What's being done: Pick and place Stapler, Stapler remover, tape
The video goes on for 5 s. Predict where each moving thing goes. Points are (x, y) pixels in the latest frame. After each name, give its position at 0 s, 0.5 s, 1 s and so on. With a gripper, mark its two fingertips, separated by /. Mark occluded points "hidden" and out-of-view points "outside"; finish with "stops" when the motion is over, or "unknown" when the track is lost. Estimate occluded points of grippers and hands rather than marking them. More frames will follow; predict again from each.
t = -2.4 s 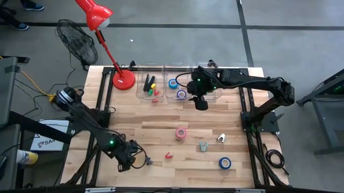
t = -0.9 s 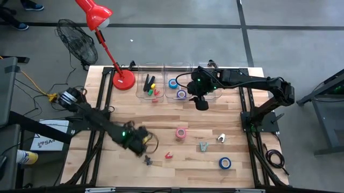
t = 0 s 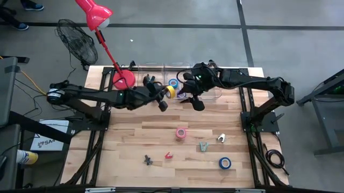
yellow tape roll: (170, 92) (171, 89) (173, 88) (173, 89) (177, 82) (180, 75) hidden hidden (183, 85) stops
robot's left gripper: (169, 86)/(170, 88) (171, 82)/(172, 84) (172, 80)/(173, 81) (173, 80)/(174, 83) (167, 78)/(172, 85) (154, 75)/(160, 82) (148, 76)/(154, 82) (145, 74)/(151, 80) (144, 76)/(149, 82) (145, 78)/(149, 83) (145, 79)/(149, 85)
robot's right gripper: (180, 103)/(178, 96) (174, 100)/(172, 92) (173, 98)/(171, 94) (172, 97)/(172, 96) (174, 91)/(174, 90) (178, 78)/(179, 77) (179, 78)/(180, 77) (180, 83)/(180, 82) (180, 85)/(182, 82) (182, 86)/(184, 83) (186, 80)/(188, 77)

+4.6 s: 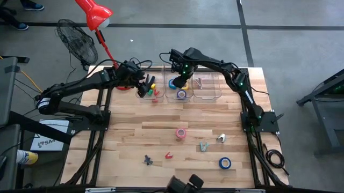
pink tape roll: (181, 133) (181, 133) (181, 133) (181, 133) (181, 133) (181, 133) hidden hidden hidden hidden (175, 81)
robot's left gripper: (145, 78)/(149, 84) (144, 79)/(148, 85) (141, 82)/(146, 88) (140, 89)/(145, 93) (140, 89)/(144, 93) (140, 89)/(144, 93) (140, 89)/(144, 93) (140, 89)/(143, 94) (139, 90)/(142, 96) stops
robot's right gripper: (182, 84)/(184, 82) (187, 80)/(190, 77) (188, 94)/(191, 90) (186, 117)/(188, 113) (183, 129)/(187, 124) (184, 134)/(188, 129) (182, 131)/(187, 127) (184, 132)/(188, 129) (182, 129)/(182, 128) (177, 99)/(177, 98) (175, 79)/(176, 78)

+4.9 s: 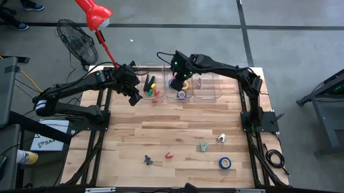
pink tape roll: (175, 79) (174, 85) (174, 89) (174, 92) stops
robot's left gripper: (139, 92)/(142, 97) (140, 91)/(144, 96) (141, 90)/(145, 94) (140, 90)/(145, 94) (140, 90)/(145, 94) (141, 90)/(144, 95) (141, 90)/(144, 96) (140, 92)/(143, 98) (139, 93)/(141, 99) (136, 95)/(138, 101) (132, 96)/(134, 102)
robot's right gripper: (176, 80)/(177, 79) (173, 84)/(173, 83) (171, 86)/(171, 85) (174, 92)/(175, 90) (177, 87)/(178, 82) (193, 88)/(196, 83) (203, 114)/(208, 109) (213, 142)/(220, 140) (217, 164)/(225, 164) (211, 167)/(218, 166) (216, 166)/(223, 165)

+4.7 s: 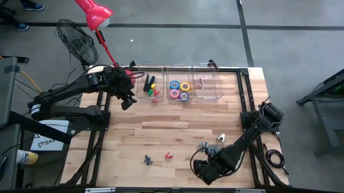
robot's right gripper: (207, 169)/(214, 168) (217, 166)/(223, 166) (218, 165)/(223, 165) (216, 166)/(217, 165) (200, 128)/(201, 128) (187, 89)/(188, 88) (177, 78)/(177, 78) (175, 77)/(175, 77) (176, 78)/(178, 76) (175, 73)/(177, 72) (181, 76)/(182, 74)

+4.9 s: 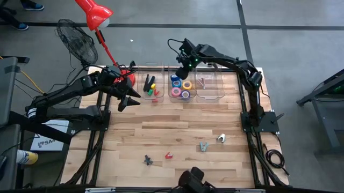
robot's right gripper: (178, 74)/(180, 72) (191, 81)/(193, 78) (209, 93)/(209, 89) (227, 124)/(225, 119) (234, 134)/(228, 128) (232, 139)/(224, 133) (227, 139)/(220, 132) (222, 141)/(216, 135) (217, 143)/(214, 139) (213, 145)/(212, 143) (212, 145)/(211, 142)

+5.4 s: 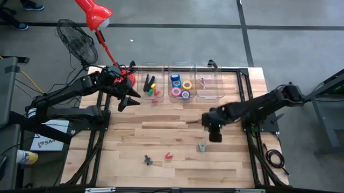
white staple remover: hidden (202, 100) (203, 88) (205, 86) (205, 91) (204, 93) (204, 93) hidden hidden (204, 93) (204, 93)
robot's right gripper: (209, 132)/(209, 130) (200, 105)/(201, 103) (203, 89)/(204, 86) (205, 90)/(206, 88) (205, 91)/(207, 90) (204, 93)/(208, 91) (204, 90)/(208, 86) (202, 93)/(208, 90) (199, 110)/(207, 108) (203, 128)/(211, 128) (196, 145)/(206, 146)

